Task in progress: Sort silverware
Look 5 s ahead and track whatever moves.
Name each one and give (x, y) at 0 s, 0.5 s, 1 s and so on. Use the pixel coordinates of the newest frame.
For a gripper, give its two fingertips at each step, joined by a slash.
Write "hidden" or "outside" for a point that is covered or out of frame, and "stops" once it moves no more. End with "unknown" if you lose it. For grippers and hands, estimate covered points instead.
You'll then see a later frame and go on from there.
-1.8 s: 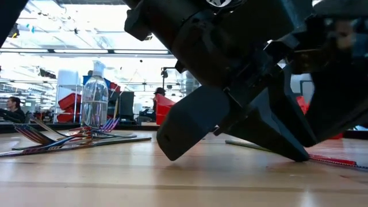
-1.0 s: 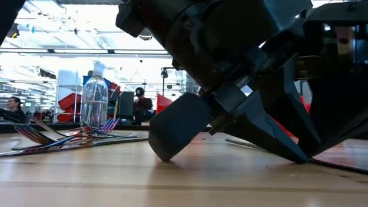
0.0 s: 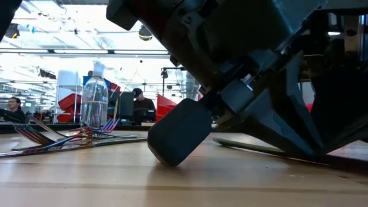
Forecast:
iridescent table knife: (299, 156) (296, 154) (300, 155) (302, 155) (302, 155) (302, 156) (302, 159) (310, 159) (318, 158) (327, 158) (329, 156)
left gripper: (311, 156)/(323, 148) (335, 155)/(344, 151) (333, 159)/(339, 153) (329, 161)/(334, 155) (329, 161)/(334, 155) (331, 162)/(337, 155) (328, 167)/(333, 159) (318, 150)/(324, 142) (309, 133)/(316, 124) (299, 117)/(308, 107) (322, 122)/(329, 113)
right gripper: (315, 158)/(308, 152) (346, 152)/(336, 147) (340, 153)/(333, 146) (352, 153)/(345, 147) (356, 157)/(349, 152) (346, 164)/(339, 158) (346, 167)/(338, 161) (340, 155)/(332, 149) (335, 143)/(327, 136) (329, 131)/(321, 124) (342, 133)/(334, 125)

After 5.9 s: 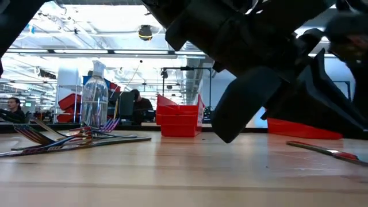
iridescent table knife: (332, 154) (328, 154) (324, 153) (323, 153) (324, 154) (327, 156) (329, 158) (329, 158) (330, 158) stops
left gripper: (365, 132)/(367, 124) (351, 157)/(357, 147) (348, 154)/(356, 144) (329, 154)/(343, 139) (314, 157)/(332, 138) (313, 159)/(332, 139) (323, 162)/(346, 139) (324, 161)/(346, 139) stops
right gripper: (365, 136)/(357, 128) (355, 152)/(347, 145) (342, 153)/(334, 148) (345, 155)/(336, 148) (356, 156)/(346, 147) (357, 158)/(347, 149) outside outside (367, 161)/(366, 141) outside (367, 170)/(367, 153)

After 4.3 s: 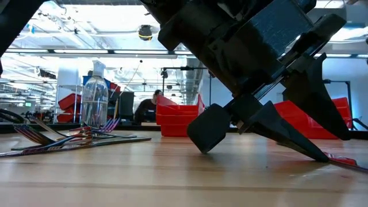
iridescent table knife: (330, 158) (332, 158) (333, 158) (333, 158) (336, 159) (340, 160) (336, 159) (325, 157) (325, 156) (320, 157) (305, 155)
left gripper: (326, 160)/(347, 139) (327, 161)/(347, 139) (327, 161)/(347, 139) (327, 161)/(347, 139) (330, 163)/(355, 139) (334, 163)/(359, 138) (315, 125)/(332, 107) (280, 89)/(290, 81) (271, 136)/(283, 129) (300, 146)/(311, 138) (298, 122)/(311, 115)
right gripper: outside (367, 170)/(367, 152) (367, 171)/(367, 154) (367, 174)/(365, 154) (367, 175)/(364, 157) (366, 176)/(364, 159) (358, 151)/(353, 139) (348, 131)/(341, 125) (354, 154)/(346, 149) (316, 154)/(309, 149) (285, 130)/(279, 124)

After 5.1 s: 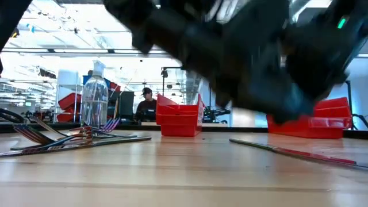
iridescent table knife: (302, 154) (289, 153) (277, 153) (265, 152) (258, 151) (270, 153) (291, 156) (312, 158) (325, 160) stops
left gripper: (296, 117)/(309, 109) (279, 131)/(290, 124) (262, 146)/(271, 138) (249, 143)/(256, 135) (254, 99)/(259, 91) (261, 147)/(268, 142) (266, 130)/(272, 126) (271, 113)/(276, 109) (277, 101)/(281, 94) (276, 109)/(280, 105) (273, 123)/(277, 119)
right gripper: (280, 124)/(273, 118) (299, 134)/(291, 128) (318, 144)/(309, 139) (330, 143)/(322, 139) (322, 116)/(315, 112) (331, 144)/(324, 140) (323, 124)/(317, 120) (315, 104)/(310, 100) (315, 101)/(310, 97) (319, 136)/(313, 131) (309, 146)/(303, 140)

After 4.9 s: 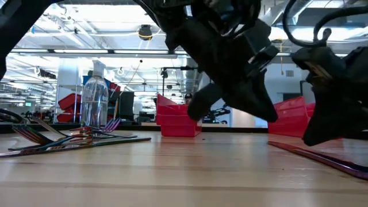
iridescent table knife: (325, 160) (325, 159) (325, 159) (325, 158) (325, 159) (326, 160) (326, 161) (290, 159) (266, 157) (266, 157) (288, 154)
left gripper: (273, 121)/(277, 117) (275, 129)/(279, 125) (277, 136)/(281, 132) (279, 144)/(283, 140) (276, 145)/(280, 141) (273, 146)/(277, 142) (272, 146)/(276, 143) (279, 146)/(282, 142) (280, 137)/(284, 133) (275, 124)/(279, 120) (278, 135)/(282, 131)
right gripper: (309, 145)/(304, 140) (307, 146)/(299, 138) (306, 146)/(294, 136) (304, 147)/(289, 133) (298, 147)/(284, 133) (292, 147)/(279, 133) (288, 146)/(276, 133) (287, 146)/(278, 136) (289, 136)/(281, 127) (292, 118)/(283, 109) (292, 130)/(284, 122)

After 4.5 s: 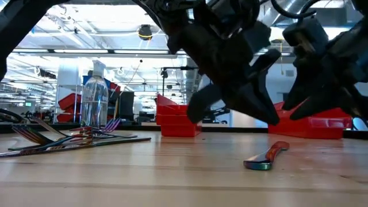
iridescent table knife: (266, 157) (288, 154) (309, 151) (315, 150) (316, 149) (316, 149) (316, 148) (316, 147) (320, 140) (287, 96) (212, 90)
left gripper: (275, 124)/(279, 120) (278, 135)/(282, 131) (281, 146)/(285, 142) (282, 140)/(287, 136) (286, 145)/(290, 141) (285, 147)/(289, 143) (285, 147)/(289, 143) (287, 147)/(291, 143) (280, 121)/(285, 117) (226, 63)/(231, 60) (151, 61)/(155, 58)
right gripper: (292, 118)/(283, 109) (292, 130)/(284, 122) (292, 142)/(284, 134) (295, 141)/(287, 133) (299, 142)/(290, 133) (306, 145)/(296, 134) (305, 143)/(294, 130) (306, 146)/(295, 140) (316, 141)/(307, 137) (266, 93)/(260, 89) (208, 80)/(204, 76)

